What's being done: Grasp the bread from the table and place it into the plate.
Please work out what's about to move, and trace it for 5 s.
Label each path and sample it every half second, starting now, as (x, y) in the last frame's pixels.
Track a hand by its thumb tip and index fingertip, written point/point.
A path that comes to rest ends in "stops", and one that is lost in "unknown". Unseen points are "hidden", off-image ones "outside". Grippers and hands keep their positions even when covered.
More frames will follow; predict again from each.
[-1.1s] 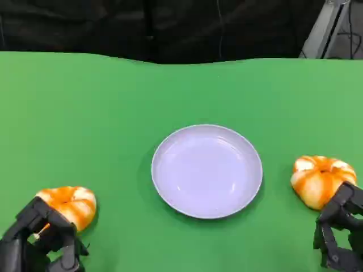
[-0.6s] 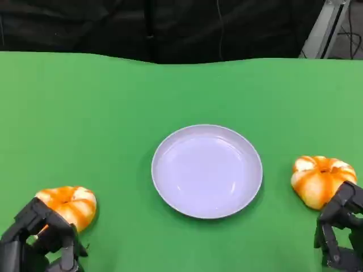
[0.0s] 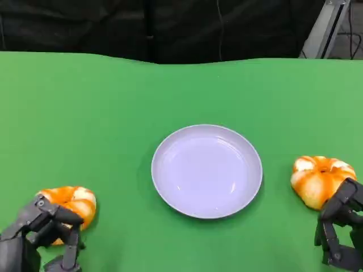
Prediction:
orange striped croissant bread: (64, 214) (64, 214) (64, 214) (64, 214) (67, 204) (71, 190) (75, 177) (86, 147) (131, 119) (183, 114) (208, 133)
left robot hand: (73, 235)/(81, 221) (91, 244)/(85, 178) (65, 245)/(67, 168) (65, 241)/(74, 178) (71, 226)/(74, 181) (79, 212)/(75, 169) (87, 198)/(76, 157) (100, 168)/(86, 124) (143, 142)/(132, 95) (191, 137)/(188, 92) (214, 156)/(215, 112)

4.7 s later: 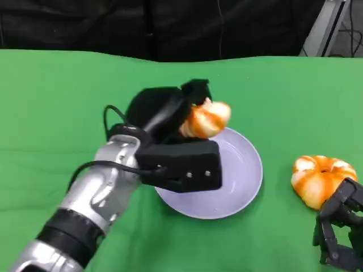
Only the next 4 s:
orange striped croissant bread: (201, 120) (213, 142) (215, 151) (201, 169) (194, 176) stops
left robot hand: (208, 143)/(208, 98) (219, 164)/(219, 121) (221, 171)/(222, 129) (214, 180)/(219, 124) (214, 181)/(220, 120) (205, 178)/(208, 130) (144, 203)/(143, 186) (94, 241)/(89, 237) (77, 248)/(72, 245)

